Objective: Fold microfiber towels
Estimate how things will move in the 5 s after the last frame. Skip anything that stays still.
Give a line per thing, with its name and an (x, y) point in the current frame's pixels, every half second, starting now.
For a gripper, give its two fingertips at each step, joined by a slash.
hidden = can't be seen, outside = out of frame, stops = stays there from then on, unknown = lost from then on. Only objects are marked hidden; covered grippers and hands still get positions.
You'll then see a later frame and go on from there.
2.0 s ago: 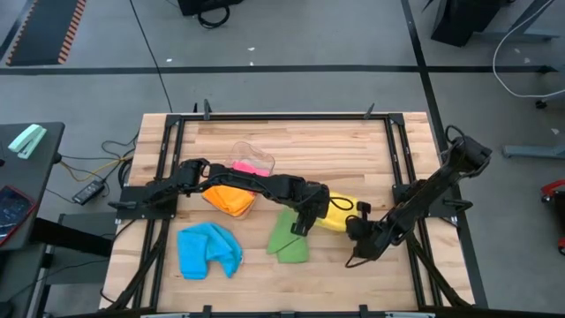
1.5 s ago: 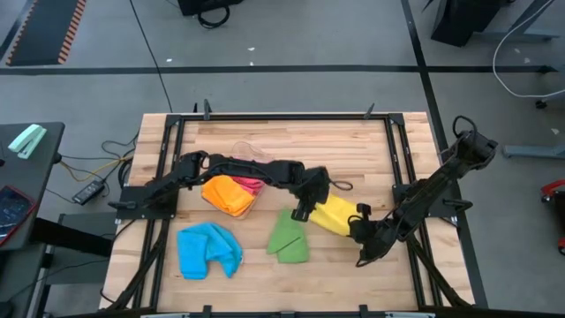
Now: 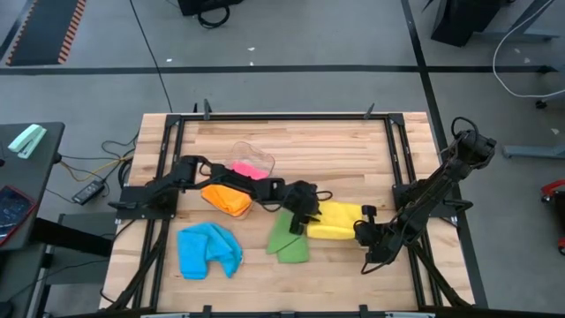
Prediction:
yellow microfiber towel: (335, 220) (335, 217) (335, 214) (332, 213) (330, 213) (330, 213) (329, 211) (327, 209) stops
robot's left gripper: (322, 217)/(320, 223) (318, 217)/(317, 223) (316, 219)/(315, 224) (315, 222)/(314, 226) (311, 212)/(311, 217) stops
robot's right gripper: (352, 236)/(352, 235) (352, 236)/(352, 235) (357, 221)/(357, 220) (354, 213)/(354, 212) (354, 215)/(354, 214) (352, 217)/(352, 216) (349, 206)/(349, 206) (344, 199)/(345, 197) (344, 196)/(347, 187) (335, 203)/(337, 193) (326, 219)/(325, 209)

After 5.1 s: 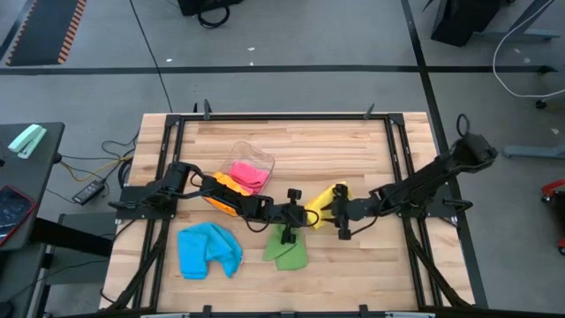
robot's left gripper: (309, 215)/(308, 217) (309, 215)/(308, 217) (308, 217)/(308, 218) (317, 209)/(316, 220) (307, 206)/(306, 218) (304, 207)/(304, 218) (316, 203)/(316, 214) (312, 201)/(312, 211) stops
robot's right gripper: (322, 219)/(322, 210) (314, 207)/(315, 197) (314, 205)/(316, 196) (314, 205)/(316, 196) (315, 206)/(317, 197) (319, 200)/(320, 191) (325, 199)/(327, 190) (337, 187)/(341, 179) (345, 184)/(349, 178) (329, 206)/(329, 198) (336, 204)/(338, 194)

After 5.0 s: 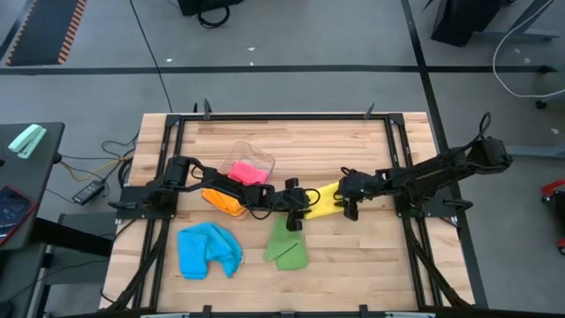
yellow microfiber towel: (326, 200) (326, 202) (325, 204) (324, 205) (322, 206) (320, 203) (317, 202) (316, 202) (316, 202) (311, 199) (309, 199)
robot's left gripper: (309, 203)/(309, 213) (308, 204)/(308, 213) (307, 204)/(308, 214) (305, 205)/(305, 215) (305, 195)/(307, 204) (299, 192)/(301, 201) (302, 209)/(301, 218) (303, 212)/(302, 220) stops
robot's right gripper: (336, 204)/(338, 194) (348, 205)/(350, 195) (351, 201)/(354, 192) (341, 193)/(344, 183) (334, 230)/(333, 218) (335, 225)/(336, 214) (334, 189)/(337, 179) (334, 216)/(333, 207) (320, 233)/(318, 223) (312, 226)/(309, 216) (314, 220)/(314, 219)

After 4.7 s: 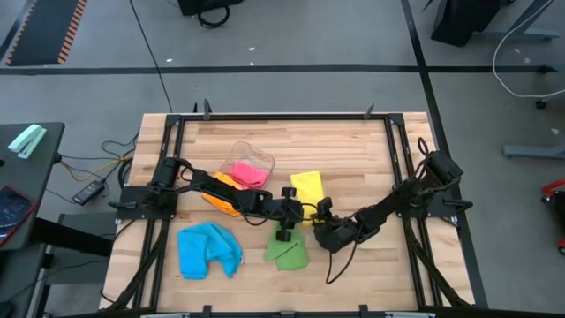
yellow microfiber towel: (309, 198) (309, 200) (313, 208) (316, 216) (323, 226) (322, 224) (321, 222) stops
green microfiber towel: (286, 245) (286, 245) (286, 249) (285, 253) stops
robot's left gripper: (302, 214)/(301, 220) (302, 220)/(301, 226) (312, 211)/(311, 217) (312, 221)/(311, 226) (316, 224)/(315, 230) (313, 224)/(313, 228) (313, 224)/(312, 228) (313, 224)/(312, 228) (312, 225)/(312, 228) (310, 228)/(309, 231) (317, 223)/(316, 228)
robot's right gripper: (315, 222)/(312, 213) (315, 220)/(315, 219) (322, 224)/(321, 224) (325, 233)/(324, 233) (335, 246)/(334, 245) (329, 238)/(328, 237) (322, 220)/(321, 219) (320, 217)/(319, 214) (320, 218)/(318, 212) stops

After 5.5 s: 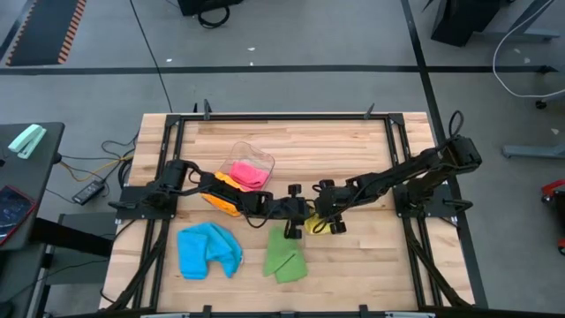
robot's left gripper: (313, 209)/(313, 215) (311, 210)/(311, 215) (312, 210)/(312, 216) (312, 210)/(312, 216) (315, 217)/(315, 224) (319, 222)/(317, 229) (319, 216)/(319, 222) (319, 216)/(319, 224) (317, 214)/(317, 221) (309, 210)/(310, 217) (305, 211)/(306, 217)
robot's right gripper: (319, 219)/(317, 209) (319, 226)/(316, 216) (319, 227)/(317, 217) (321, 223)/(319, 209) (320, 224)/(319, 209) (319, 224)/(319, 210) (319, 224)/(318, 210) (320, 224)/(318, 209) (319, 224)/(317, 209) (330, 229)/(325, 215) (329, 233)/(322, 219)

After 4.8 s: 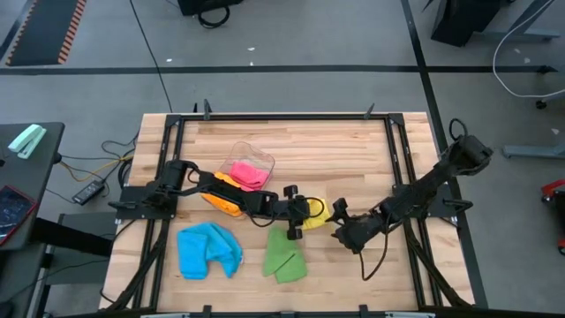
yellow microfiber towel: (314, 214) (312, 213) (313, 213) (311, 207) (309, 202) (307, 200) (306, 203) (298, 197) (279, 180) (260, 163) (248, 153)
robot's left gripper: (306, 211)/(307, 217) (305, 210)/(305, 216) (305, 211)/(305, 216) (306, 216)/(306, 222) (307, 205)/(308, 221) (307, 197)/(309, 215) (305, 199)/(307, 209) (301, 204)/(301, 206) (282, 194)/(282, 197) (257, 158)/(257, 160) (246, 155)/(246, 157)
robot's right gripper: (332, 235)/(326, 221) (324, 222)/(318, 212) (320, 214)/(313, 205) (316, 211)/(315, 209) (317, 202)/(317, 201) (315, 202)/(315, 201) (314, 204)/(314, 201) (314, 209)/(314, 202) (323, 203)/(324, 191) stops

